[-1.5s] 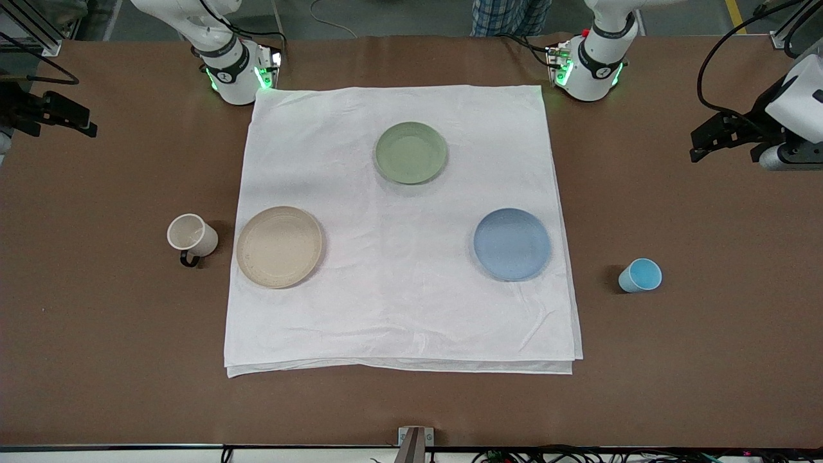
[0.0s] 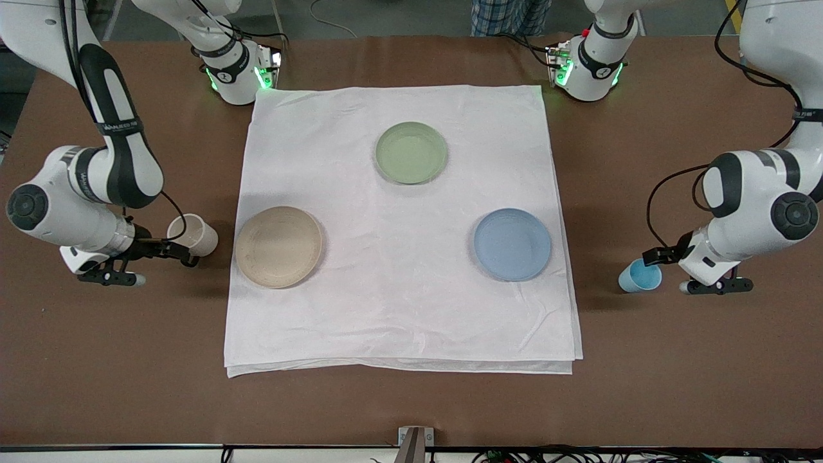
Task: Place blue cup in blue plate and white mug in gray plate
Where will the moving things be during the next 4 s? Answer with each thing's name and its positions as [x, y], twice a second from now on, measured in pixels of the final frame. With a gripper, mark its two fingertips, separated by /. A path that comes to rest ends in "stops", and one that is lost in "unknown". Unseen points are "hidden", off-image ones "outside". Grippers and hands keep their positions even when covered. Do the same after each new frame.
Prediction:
white mug with black handle: [193, 237] [193, 235] [210, 231] [258, 229] [266, 229] stops
blue cup: [640, 275] [639, 275] [614, 263] [559, 239] [533, 241] [525, 243] stops
left gripper: [194, 262]/[192, 253] [195, 260]/[194, 252] [212, 256]/[212, 250] [257, 254]/[257, 246] [265, 254]/[265, 247] [209, 237]/[209, 229] [126, 197]/[126, 189] [89, 171]/[89, 162] [104, 147]/[104, 138]
right gripper: [646, 264]/[644, 256] [644, 271]/[642, 263] [620, 263]/[619, 256] [559, 241]/[558, 234] [534, 243]/[533, 236] [563, 257]/[560, 248] [643, 262]/[640, 250] [708, 205]/[706, 195] [703, 178]/[701, 168]

